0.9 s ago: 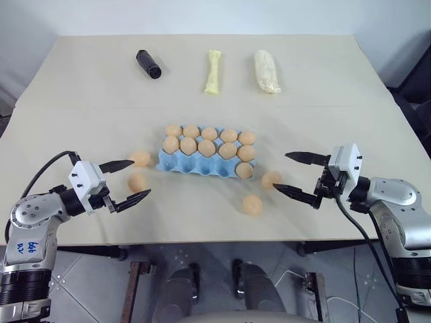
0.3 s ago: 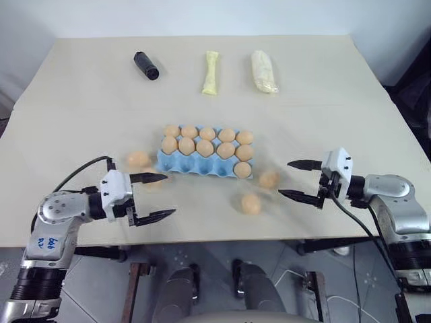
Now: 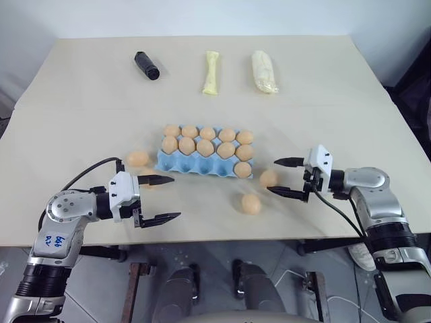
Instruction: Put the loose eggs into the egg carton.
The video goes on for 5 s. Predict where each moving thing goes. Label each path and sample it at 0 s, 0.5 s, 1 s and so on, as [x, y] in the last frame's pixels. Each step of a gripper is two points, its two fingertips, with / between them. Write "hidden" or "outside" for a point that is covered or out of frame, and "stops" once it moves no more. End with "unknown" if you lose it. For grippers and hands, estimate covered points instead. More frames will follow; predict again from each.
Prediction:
brown egg: [269, 178] [269, 177] [240, 157] [226, 164] [225, 166] [225, 166] [227, 166] [224, 167] [222, 167] stops
brown egg: [251, 204] [251, 204] [251, 204] [251, 204] [251, 203] [251, 203] [248, 193] [231, 166] [219, 162] [207, 164] [200, 165]
left gripper: [174, 180]/[181, 213] [172, 178]/[180, 212] [158, 176]/[169, 206] [156, 176]/[168, 205] [181, 175]/[190, 205] [184, 174]/[192, 205] [173, 175]/[183, 205] [159, 175]/[173, 202] [137, 177]/[154, 202] [113, 180]/[135, 202] [103, 178]/[126, 197]
right gripper: [273, 162]/[266, 188] [268, 169]/[261, 185] [241, 149]/[232, 167] [231, 145]/[223, 172] [288, 170]/[278, 198] [270, 180]/[263, 210] [242, 176]/[237, 204] [222, 155]/[217, 177] [229, 155]/[224, 180] [244, 159]/[239, 189] [254, 165]/[248, 199]

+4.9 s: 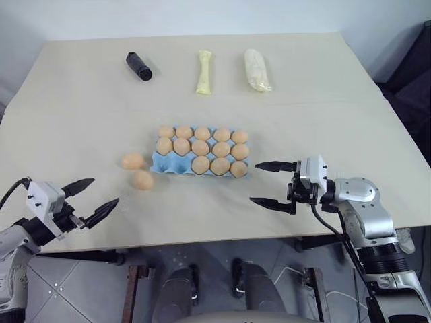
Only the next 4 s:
brown egg: [142, 180] [142, 180] [148, 180] [178, 151] [179, 157] [181, 163] stops
brown egg: [132, 161] [132, 161] [135, 160] hidden hidden [133, 162] [133, 160] [133, 153] [132, 147]
left gripper: [95, 179]/[119, 199] [134, 174]/[156, 191] [143, 174]/[160, 184] [172, 145]/[189, 157] [139, 161]/[161, 172] [106, 177]/[132, 188] [102, 167]/[128, 177] [121, 149]/[141, 159] [141, 132]/[154, 141]
right gripper: [255, 166]/[249, 199] [251, 164]/[245, 199] [245, 166]/[240, 201] [242, 163]/[235, 198] [239, 160]/[232, 195] [237, 157]/[229, 193] [236, 156]/[228, 191] [238, 155]/[228, 189] [239, 153]/[229, 188]

